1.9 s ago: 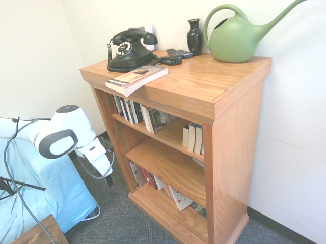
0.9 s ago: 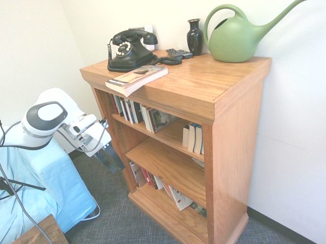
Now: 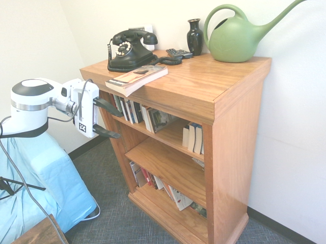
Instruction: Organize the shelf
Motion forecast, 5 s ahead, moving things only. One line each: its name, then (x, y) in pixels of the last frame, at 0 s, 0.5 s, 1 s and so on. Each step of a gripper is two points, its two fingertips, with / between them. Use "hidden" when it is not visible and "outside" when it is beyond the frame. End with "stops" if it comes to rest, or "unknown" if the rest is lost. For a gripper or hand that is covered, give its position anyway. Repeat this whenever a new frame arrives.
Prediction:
paperback book with bowler hat cover: (137, 78) (137, 78) (137, 78) (138, 78) (139, 78) (140, 77) (140, 77) (134, 75) (113, 78) (102, 90) (110, 115)
gripper: (120, 118)/(118, 137) (117, 94)/(117, 116) (120, 84)/(120, 105) (128, 74)/(128, 94) (130, 67)/(130, 88) (130, 70)/(131, 85) (131, 76)/(131, 84) (127, 77)/(127, 79) (102, 77)/(102, 79) (86, 92)/(86, 93) (98, 118)/(98, 119)

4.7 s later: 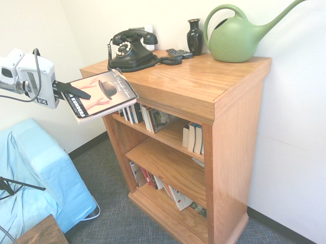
paperback book with bowler hat cover: (100, 95) (114, 122) (125, 133) (133, 136) (139, 134) (145, 131) (150, 128) (155, 127) (158, 125) stops
gripper: (87, 98)/(87, 100) (103, 124)/(102, 124) (118, 136)/(117, 137) (129, 140)/(128, 140) (134, 136)/(133, 136) (138, 135)/(137, 135) (144, 132)/(143, 132) (148, 129)/(147, 129) (152, 126)/(151, 126) (153, 125)/(152, 125) (152, 121)/(148, 122)

